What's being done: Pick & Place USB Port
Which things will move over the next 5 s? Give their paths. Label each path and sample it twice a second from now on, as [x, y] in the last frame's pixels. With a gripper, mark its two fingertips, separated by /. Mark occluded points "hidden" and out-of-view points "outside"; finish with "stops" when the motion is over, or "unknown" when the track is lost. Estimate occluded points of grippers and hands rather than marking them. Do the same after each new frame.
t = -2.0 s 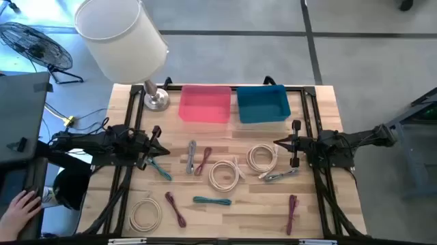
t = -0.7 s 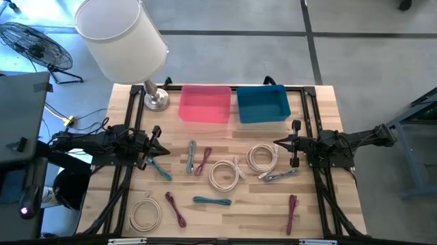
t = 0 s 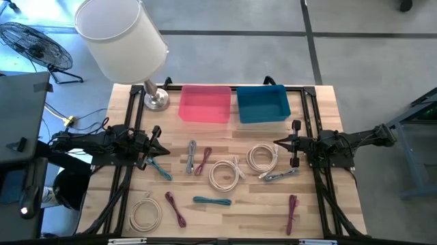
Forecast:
robot's left gripper: [170, 154]/[170, 154] [172, 148]/[172, 148] [173, 147]/[173, 147] [173, 144]/[173, 144] [173, 145]/[173, 146] [170, 135]/[170, 140] [167, 131]/[167, 135] stops
robot's right gripper: [273, 142]/[273, 142] [273, 140]/[273, 140] [274, 143]/[274, 143] [274, 139]/[274, 139] [274, 139]/[274, 138] [278, 139]/[278, 132] [274, 131]/[275, 124] [262, 140]/[263, 131] [263, 151]/[263, 142] [263, 150]/[263, 142] [261, 153]/[261, 145]

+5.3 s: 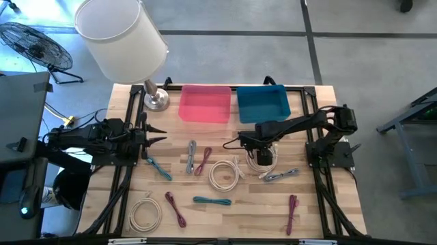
white coiled USB cable: [262, 160] [260, 159] [261, 159] [260, 133] [261, 97] [263, 87] [263, 95] [262, 105] stops
robot's right gripper: [261, 151]/[260, 143] [259, 148]/[259, 143] [260, 145]/[260, 144] [261, 122]/[261, 122] [270, 80]/[270, 79] [272, 74]/[272, 74] [268, 88]/[268, 88] [268, 96]/[268, 96] [266, 98]/[269, 91] [275, 120]/[278, 111] [280, 151]/[281, 144]

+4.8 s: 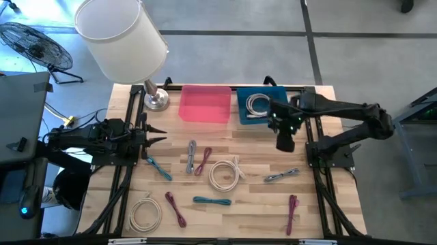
grey bundled USB cable: [281, 175] [281, 175] [281, 175] [281, 175] [281, 175] [281, 175] [272, 170] [256, 163] [244, 163] [236, 160] [232, 156]
robot's left gripper: [167, 133]/[167, 138] [167, 134]/[167, 139] [170, 136]/[170, 140] [177, 137]/[176, 141] [177, 139]/[177, 143] [178, 139]/[177, 144] [188, 143]/[187, 148] [203, 148]/[202, 153] [217, 153]/[215, 160] [228, 154]/[224, 163] [230, 157]/[226, 165]
robot's right gripper: [279, 144]/[280, 137] [288, 166]/[289, 158] [287, 179]/[286, 170] [284, 174]/[283, 165] [284, 179]/[283, 170] [283, 172]/[283, 171] [272, 166]/[272, 166] [256, 160]/[256, 159] [245, 162]/[245, 161] [233, 159]/[233, 158] [232, 152]/[232, 152]

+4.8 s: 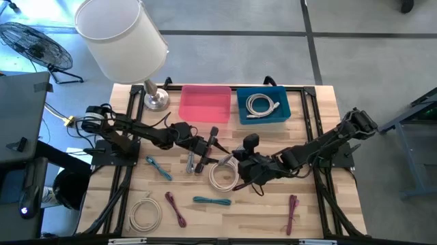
grey bundled USB cable: [232, 156] [231, 156] [230, 156] [216, 139] [201, 107] [203, 104] [208, 108] [211, 111] stops
robot's left gripper: [230, 156]/[227, 165] [229, 159]/[227, 164] [229, 160]/[228, 161] [225, 144]/[224, 145] [205, 102]/[205, 104] [206, 107]/[206, 108] [209, 105]/[208, 110] [203, 102]/[203, 108] [179, 127]/[180, 132] [183, 151]/[186, 155] [185, 155]/[188, 159]
robot's right gripper: [232, 153]/[232, 152] [231, 151]/[231, 150] [230, 154]/[230, 151] [237, 150]/[238, 142] [239, 149]/[240, 142] [239, 149]/[240, 143] [239, 151]/[239, 145] [243, 150]/[243, 144] [243, 150]/[244, 144] [243, 154]/[243, 147] [244, 161]/[243, 155]

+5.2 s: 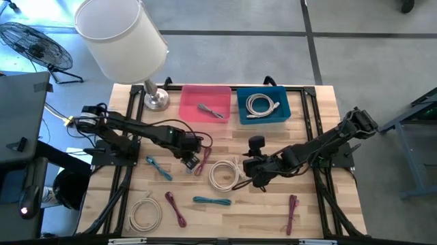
robot's left gripper: [186, 155]/[189, 159] [188, 156]/[191, 159] [191, 154]/[195, 158] [191, 152]/[194, 156] [190, 150]/[193, 153] [190, 149]/[193, 153] [185, 150]/[189, 154] [189, 149]/[192, 152] stops

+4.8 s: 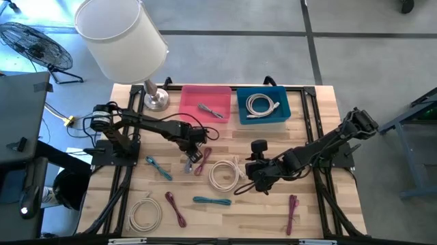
grey bundled USB cable: [191, 157] [188, 152] [191, 118] [196, 107] [203, 105] [211, 109] stops
robot's left gripper: [189, 149]/[192, 152] [193, 147]/[193, 147] [200, 117]/[200, 117] [202, 99]/[202, 99] [208, 104]/[208, 104] [210, 100]/[210, 106] [206, 121]/[205, 126] [192, 152]/[191, 158] [201, 161]/[199, 167] [198, 163]/[196, 170] [205, 165]/[204, 171]
robot's right gripper: [247, 166]/[246, 160] [248, 165]/[247, 158] [249, 161]/[249, 154] [249, 156]/[250, 150] [249, 155]/[250, 148] [249, 156]/[250, 149] stops

